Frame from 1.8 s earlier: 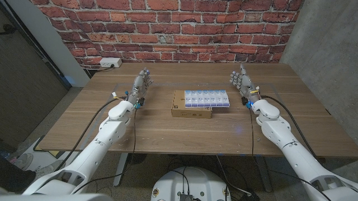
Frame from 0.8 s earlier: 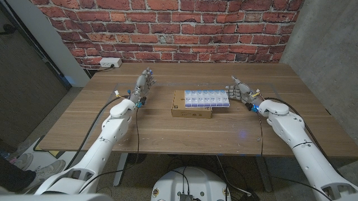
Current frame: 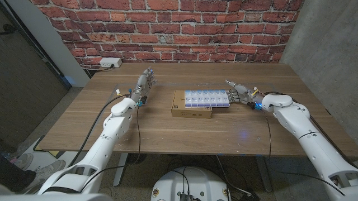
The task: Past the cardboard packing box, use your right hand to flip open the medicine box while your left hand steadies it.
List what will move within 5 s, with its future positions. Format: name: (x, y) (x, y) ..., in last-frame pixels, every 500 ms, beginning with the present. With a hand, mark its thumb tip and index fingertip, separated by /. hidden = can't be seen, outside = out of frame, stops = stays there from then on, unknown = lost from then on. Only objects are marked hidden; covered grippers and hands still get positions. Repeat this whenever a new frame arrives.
blue and purple weekly pill organizer: (206, 99) (206, 99) (206, 99) (206, 99) (205, 99) (206, 98) (207, 94) (209, 88) (211, 81) (212, 75) (213, 70)
left robot hand: (150, 67)/(152, 70) (150, 66)/(153, 70) (152, 66)/(154, 70) (151, 67)/(154, 70) (151, 67)/(153, 71) (152, 67)/(154, 71) (153, 67)/(155, 70) (155, 66)/(158, 70) (161, 64)/(164, 69) (168, 64)/(170, 67) (173, 64)/(176, 65)
right robot hand: (225, 81)/(226, 92) (223, 84)/(225, 94) (223, 89)/(224, 96) (222, 92)/(224, 96) (221, 94)/(223, 97) (222, 92)/(223, 95) (224, 88)/(224, 91) (226, 83)/(225, 86) (228, 79)/(227, 82) (230, 75)/(228, 78) (231, 73)/(228, 76)

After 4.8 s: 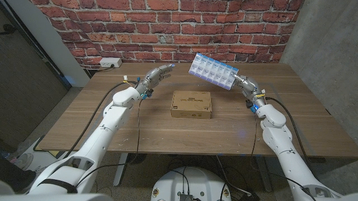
blue and purple weekly pill organizer: (213, 71) (213, 69) (211, 66) (209, 64) (208, 62) (208, 61) (207, 62) (208, 62) (211, 61) (213, 60) (214, 59)
left robot hand: (171, 64)/(174, 65) (176, 64)/(178, 64) (181, 66)/(183, 63) (186, 67)/(185, 64) (189, 66)/(186, 63) (189, 64)/(187, 61) (189, 63)/(187, 62) (190, 64)/(187, 62) (190, 63)/(188, 61) (189, 61)/(190, 61) (189, 60)/(191, 60)
right robot hand: (231, 74)/(228, 77) (230, 71)/(228, 74) (229, 70)/(227, 73) (228, 68)/(225, 71) (227, 67)/(224, 70) (225, 67)/(224, 69) (225, 67)/(224, 70) (226, 66)/(225, 69) (229, 65)/(227, 68) (231, 65)/(228, 68) (232, 65)/(229, 67)

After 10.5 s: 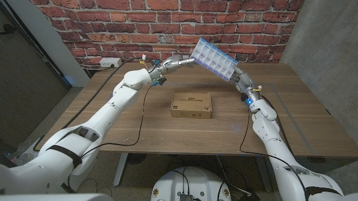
blue and purple weekly pill organizer: (214, 60) (218, 62) (222, 64) (222, 66) (220, 70) (217, 74) (214, 72) (211, 69) (209, 67) stops
left robot hand: (195, 60)/(195, 59) (194, 58)/(198, 61) (193, 54)/(199, 63) (194, 53)/(199, 65) (195, 53)/(199, 64) (198, 59)/(199, 66) (198, 63)/(197, 65) (197, 66)/(196, 63) stops
right robot hand: (233, 65)/(229, 69) (237, 67)/(233, 71) (240, 68)/(236, 72) (242, 68)/(237, 72) (238, 69)/(235, 73) (235, 71)/(233, 74) (232, 68)/(231, 71) (229, 63)/(229, 67) (228, 61)/(227, 65) stops

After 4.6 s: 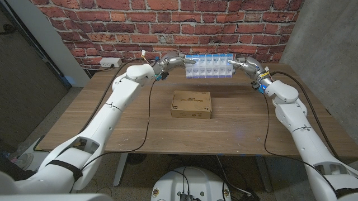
blue and purple weekly pill organizer: (209, 66) (208, 66) (207, 66) (208, 65) (207, 61) (205, 58) (205, 58) (207, 57) (209, 55) (211, 54) (214, 53)
left robot hand: (196, 62)/(194, 61) (195, 64)/(194, 63) (195, 66)/(194, 65) (195, 64)/(194, 65) (194, 62)/(193, 64) (193, 61)/(192, 63) (193, 60)/(193, 62) (195, 59)/(194, 62) (197, 58)/(196, 61) (199, 57)/(198, 61) (201, 56)/(200, 60)
right robot hand: (228, 61)/(227, 65) (228, 61)/(227, 62) (229, 61)/(227, 59) (231, 61)/(229, 57) (234, 57)/(235, 53) (233, 57)/(236, 51) (231, 59)/(234, 51) (226, 62)/(229, 53) (220, 65)/(221, 57) (213, 67)/(215, 61) (208, 70)/(210, 65)

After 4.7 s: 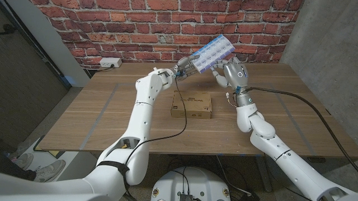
right robot hand: (211, 68)/(214, 63) (206, 71)/(208, 66) (205, 73)/(205, 67) (203, 74)/(202, 67) (202, 74)/(199, 64) (203, 75)/(205, 68) (203, 75)/(207, 69) (200, 76)/(205, 71) (200, 76)/(204, 70) (202, 76)/(205, 68) (203, 77)/(205, 66)

